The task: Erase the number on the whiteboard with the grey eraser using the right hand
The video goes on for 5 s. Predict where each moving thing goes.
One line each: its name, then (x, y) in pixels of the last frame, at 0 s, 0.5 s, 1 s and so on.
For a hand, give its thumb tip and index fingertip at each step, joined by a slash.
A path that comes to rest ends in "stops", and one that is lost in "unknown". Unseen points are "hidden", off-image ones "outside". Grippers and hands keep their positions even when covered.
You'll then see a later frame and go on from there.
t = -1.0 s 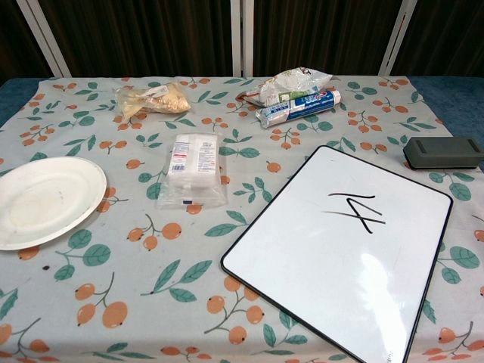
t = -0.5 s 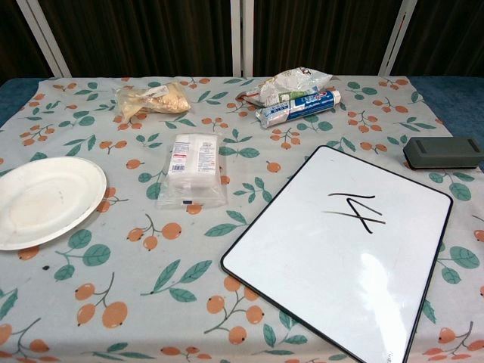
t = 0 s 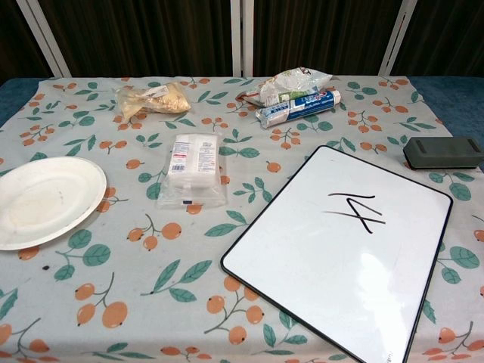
grey eraser: (444, 153) (444, 153) (444, 153) (444, 154) (442, 144) (402, 173) (386, 216) (381, 211) (358, 185) (348, 169) (372, 198)
right robot hand: outside (460, 169)/(426, 112) (445, 169)/(416, 123) (440, 164)/(420, 139) (438, 154)/(419, 129) (404, 187)/(376, 159) (393, 231)/(357, 202) (385, 226)/(353, 198) (359, 198)/(334, 172) (349, 181)/(326, 156) (373, 211)/(345, 185)

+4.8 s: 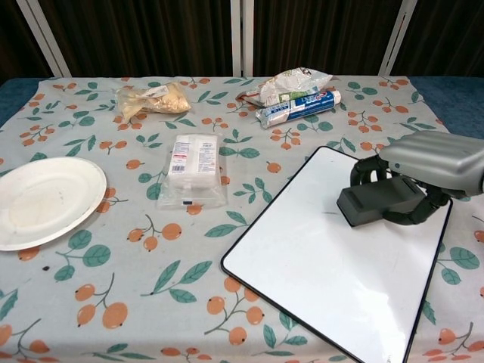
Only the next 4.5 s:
grey eraser: (381, 200) (358, 194) (340, 188) (347, 201) (363, 242) (344, 196) (387, 138) (426, 140) (446, 152) (446, 155)
right robot hand: (383, 214)/(354, 188) (360, 207)/(332, 181) (342, 201)/(314, 175) (350, 216)/(320, 190) (369, 259)/(331, 231) (347, 212)/(317, 185) (384, 155)/(362, 124) (421, 155)/(400, 127) (445, 163)/(418, 121) (452, 163)/(415, 96)

